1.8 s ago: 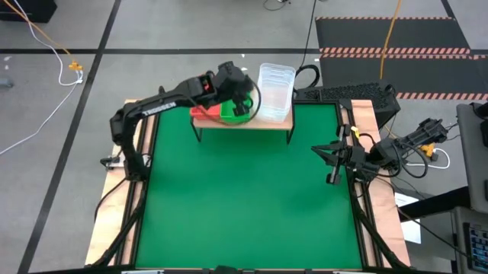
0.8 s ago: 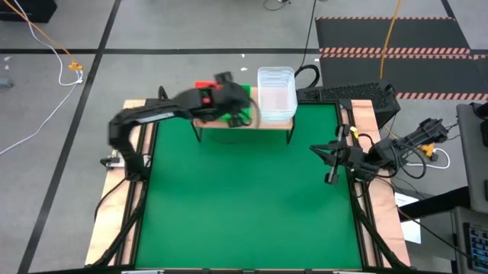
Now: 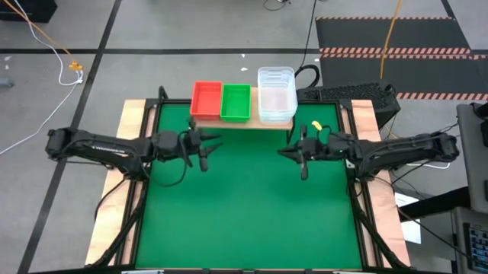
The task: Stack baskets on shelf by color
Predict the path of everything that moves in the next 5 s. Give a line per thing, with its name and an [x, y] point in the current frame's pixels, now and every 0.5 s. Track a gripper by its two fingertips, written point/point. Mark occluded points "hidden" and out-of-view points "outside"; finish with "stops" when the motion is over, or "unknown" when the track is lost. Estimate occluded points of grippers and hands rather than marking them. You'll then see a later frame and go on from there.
robot's left gripper: [223, 136]/[224, 143] [195, 138]/[196, 145] [191, 135]/[193, 142] [191, 140]/[191, 140] [191, 145]/[191, 146] [193, 150]/[193, 151] stops
robot's right gripper: [279, 150]/[279, 149] [298, 148]/[298, 147] [304, 151]/[304, 151] [303, 159]/[303, 159] [310, 158]/[310, 158] [312, 156]/[312, 155] stops

